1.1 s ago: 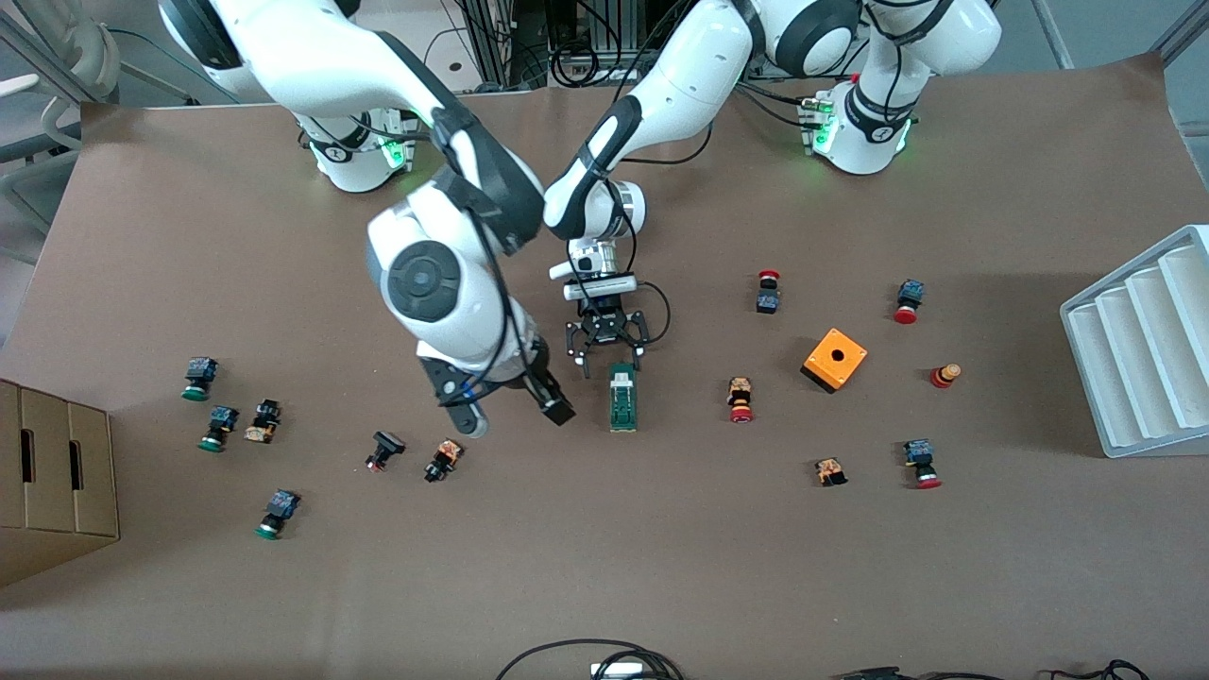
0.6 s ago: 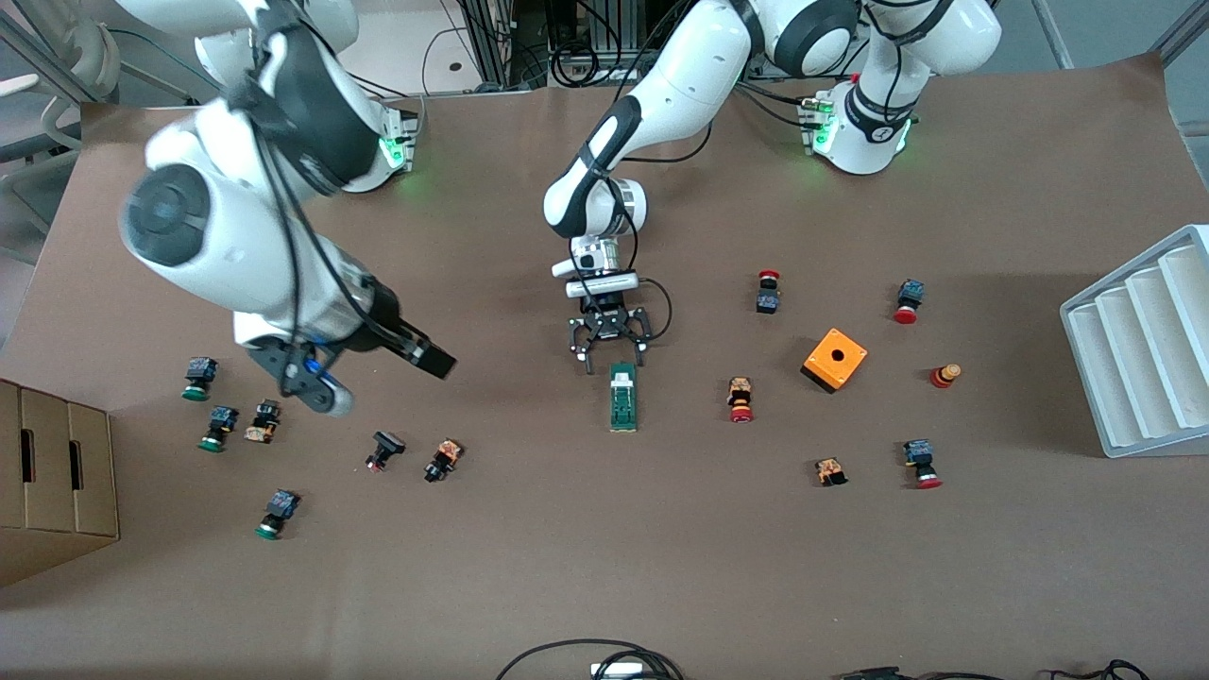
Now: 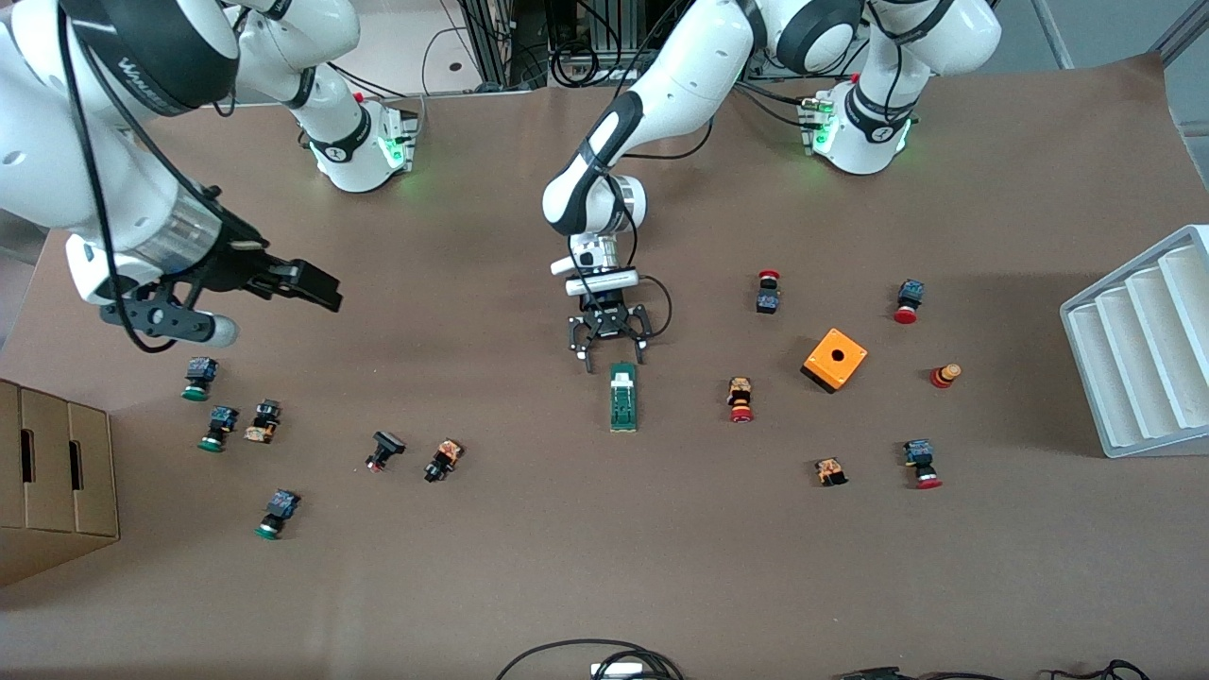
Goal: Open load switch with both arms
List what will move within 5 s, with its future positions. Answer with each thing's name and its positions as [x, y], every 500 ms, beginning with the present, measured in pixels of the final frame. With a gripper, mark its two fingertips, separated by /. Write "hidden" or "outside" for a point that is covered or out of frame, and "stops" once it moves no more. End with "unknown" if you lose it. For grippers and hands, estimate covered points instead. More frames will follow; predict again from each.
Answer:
robot's left gripper: [592, 375]/[639, 366] [586, 368]/[633, 360] [571, 360]/[622, 352] [565, 348]/[618, 337] [562, 331]/[619, 317] [569, 319]/[629, 303] [582, 309]/[645, 292] [631, 298]/[700, 278] [703, 279]/[778, 260] [773, 275]/[860, 261] [852, 280]/[946, 262]
robot's right gripper: [274, 293]/[336, 304] [195, 300]/[264, 296] [177, 299]/[247, 292] [118, 301]/[190, 288] stops

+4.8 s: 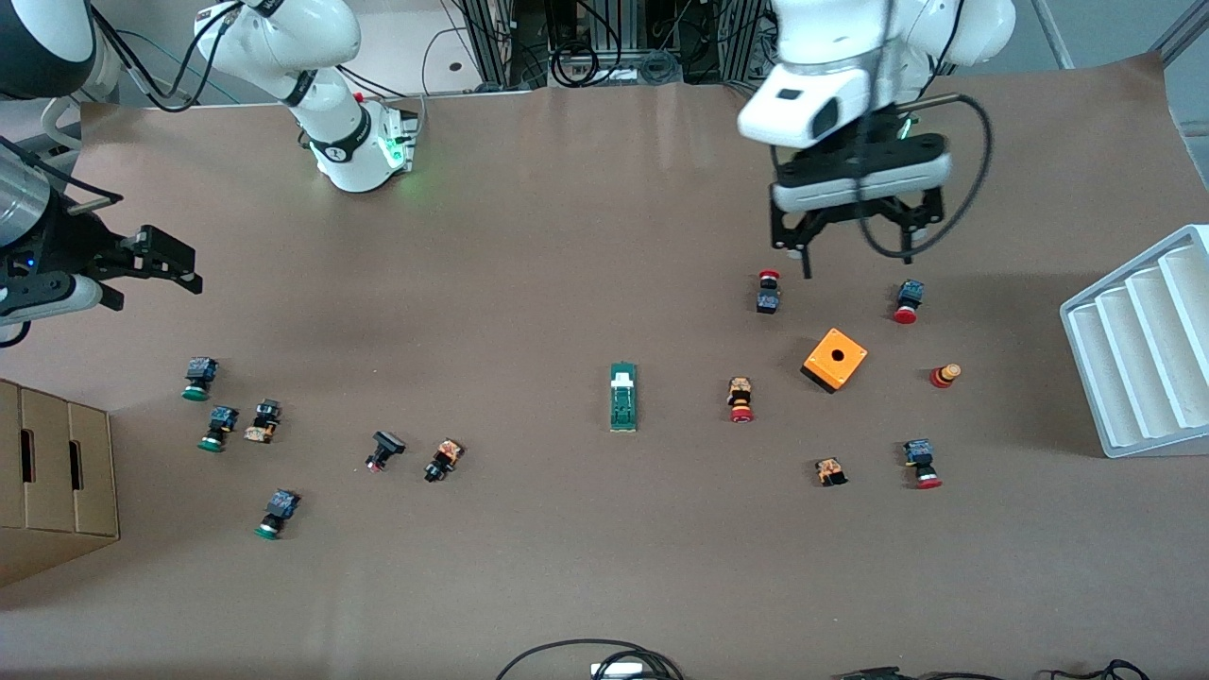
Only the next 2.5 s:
robot's left gripper: [810, 276]/[901, 261] [906, 287]/[997, 266] [965, 291]/[1043, 267] [1015, 306]/[1083, 280] [1037, 331]/[1106, 309] [1003, 345]/[1071, 323]

